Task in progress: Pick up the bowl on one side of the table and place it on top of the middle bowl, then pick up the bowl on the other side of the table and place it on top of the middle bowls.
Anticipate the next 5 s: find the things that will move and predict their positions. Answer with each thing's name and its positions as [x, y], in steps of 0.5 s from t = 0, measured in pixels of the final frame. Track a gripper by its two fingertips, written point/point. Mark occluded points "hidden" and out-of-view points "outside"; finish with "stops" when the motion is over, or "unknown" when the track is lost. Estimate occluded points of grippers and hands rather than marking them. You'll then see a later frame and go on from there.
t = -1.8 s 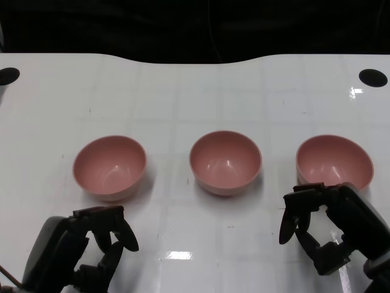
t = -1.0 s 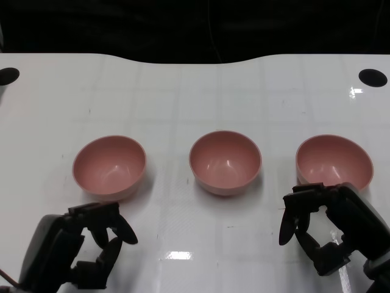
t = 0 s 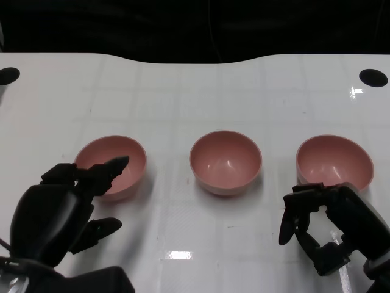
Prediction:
pink bowl: [110, 168] [110, 168] [109, 168] [96, 166] [112, 149] [131, 136] [169, 136] [207, 136] [230, 147] [228, 158] [227, 160]
left gripper: [121, 223]/[129, 158] [122, 211]/[127, 147] [126, 208]/[127, 159] [117, 201]/[116, 183] [131, 184]/[128, 164] [148, 171]/[145, 149] [180, 172]/[180, 149] [212, 174]/[215, 149] [228, 181]/[235, 155] [231, 187]/[250, 137] [229, 200]/[249, 139]
right gripper: [296, 230]/[280, 245] [296, 230]/[280, 244] [296, 231]/[280, 245] [296, 231]/[280, 247] [296, 232]/[280, 247] [295, 232]/[280, 247] [295, 233]/[279, 248] [294, 234]/[279, 249] [293, 235]/[279, 250] stops

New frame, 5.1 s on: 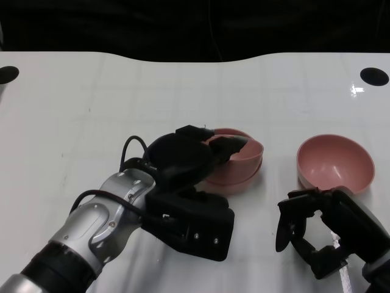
left gripper: [228, 203]/[247, 140] [225, 209]/[244, 152] [221, 215]/[241, 164] [212, 210]/[232, 154] [202, 203]/[221, 139] [168, 209]/[189, 168] [130, 233]/[156, 240] [114, 239]/[135, 253] [111, 243]/[129, 259] [112, 245]/[130, 262] [113, 245]/[130, 263]
right gripper: [291, 236]/[277, 251] [290, 237]/[277, 253] [290, 237]/[276, 254] [290, 237]/[276, 254] [291, 237]/[277, 254] [291, 237]/[277, 254] [291, 231]/[278, 247] [294, 224]/[280, 239] [293, 214]/[271, 208] [299, 211]/[273, 168] [312, 213]/[287, 152]

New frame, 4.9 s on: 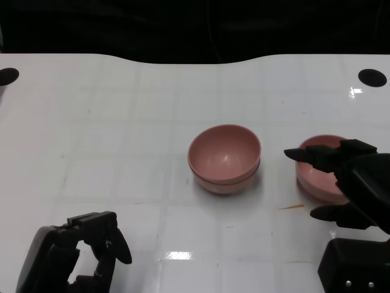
pink bowl: [335, 168] [335, 168] [335, 168] [335, 168] [338, 167] [336, 160] [326, 136] [287, 109] [246, 99] [230, 121] [225, 145]
right gripper: [310, 214]/[284, 152] [317, 213]/[297, 154] [325, 211]/[309, 155] [329, 210]/[313, 166] [332, 208]/[316, 178] [325, 197]/[320, 173] [313, 177]/[312, 154] [280, 153]/[278, 131] [247, 144]/[241, 123] [236, 163]/[227, 142] [233, 175]/[214, 144]

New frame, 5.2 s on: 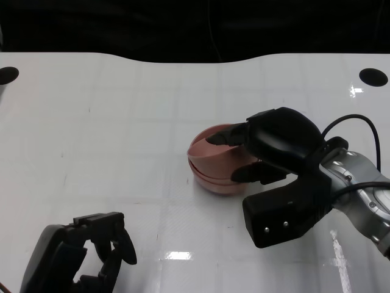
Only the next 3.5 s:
right gripper: [231, 178]/[206, 139] [238, 180]/[211, 135] [240, 194]/[212, 146] [242, 208]/[213, 158] [254, 219]/[227, 178] [269, 228]/[247, 200] [288, 228]/[273, 226] [303, 229]/[294, 247]

